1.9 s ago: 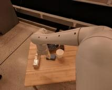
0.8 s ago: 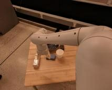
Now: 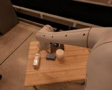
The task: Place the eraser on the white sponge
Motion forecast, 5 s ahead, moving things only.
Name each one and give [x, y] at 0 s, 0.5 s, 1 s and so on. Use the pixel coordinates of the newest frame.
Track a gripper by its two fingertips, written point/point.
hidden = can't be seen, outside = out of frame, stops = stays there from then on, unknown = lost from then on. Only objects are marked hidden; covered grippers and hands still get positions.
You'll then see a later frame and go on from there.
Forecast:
robot's right gripper: [39, 53]/[50, 51] [39, 52]/[50, 51] [50, 46]/[60, 45] [53, 45]/[63, 44] [57, 42]/[66, 40] [59, 38]/[68, 37] [60, 39]/[68, 38] [63, 42]/[71, 42] [60, 44]/[68, 45] [60, 45]/[68, 45] [63, 45]/[70, 46]

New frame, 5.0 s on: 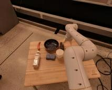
black eraser: [62, 46] [62, 46] [62, 46] [62, 46] [62, 38] [62, 34] [58, 35] [55, 37] [51, 40] [47, 45] [44, 50]
robot's right gripper: [63, 45]/[70, 46] [60, 46]/[68, 46] [58, 48]/[65, 48] [61, 48]/[62, 48] [63, 39]/[63, 39] [64, 36]/[64, 36] [58, 38]/[59, 38] [54, 41]/[55, 40] [50, 44]/[50, 44] [43, 49]/[44, 48] [46, 53]/[46, 52]

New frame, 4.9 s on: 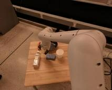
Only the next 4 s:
black eraser: [43, 49] [45, 51] [47, 53] [48, 55] [50, 56] stops
robot's right gripper: [46, 52]/[46, 51] [47, 55]/[48, 54] [48, 55]/[49, 54] [50, 57]/[50, 57] [51, 57]/[52, 57] [49, 58]/[53, 56] [47, 59]/[55, 56] [47, 59]/[55, 56] [45, 57]/[53, 53]

